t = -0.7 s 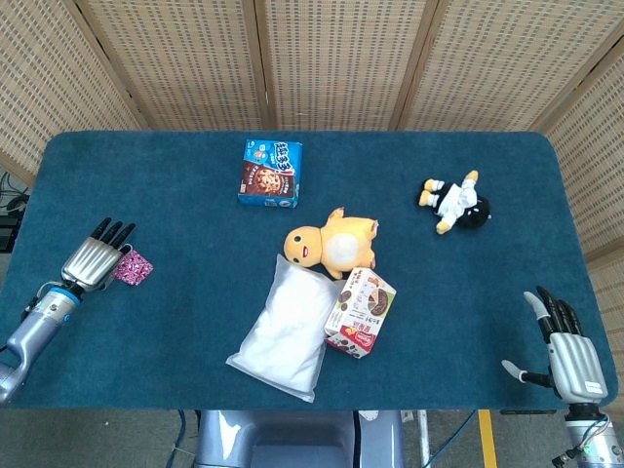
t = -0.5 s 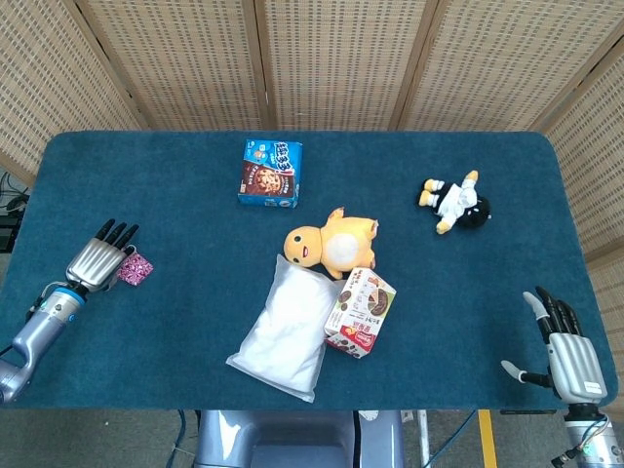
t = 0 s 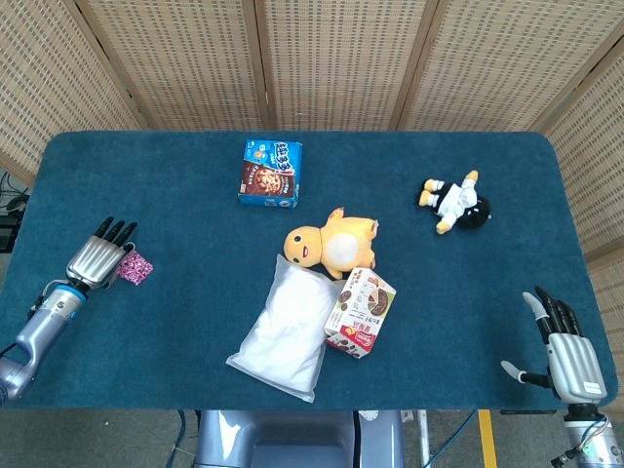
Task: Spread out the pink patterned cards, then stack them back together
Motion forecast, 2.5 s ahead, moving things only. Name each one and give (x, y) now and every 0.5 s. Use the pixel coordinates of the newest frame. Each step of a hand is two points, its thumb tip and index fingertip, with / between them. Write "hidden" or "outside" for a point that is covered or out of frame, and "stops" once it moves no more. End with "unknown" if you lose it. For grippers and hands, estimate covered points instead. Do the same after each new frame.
left robot hand: (119, 271)/(131, 251) (119, 269)/(130, 249) (119, 268)/(130, 246) (122, 269)/(133, 238) (133, 282)/(142, 227) (123, 315)/(126, 254)

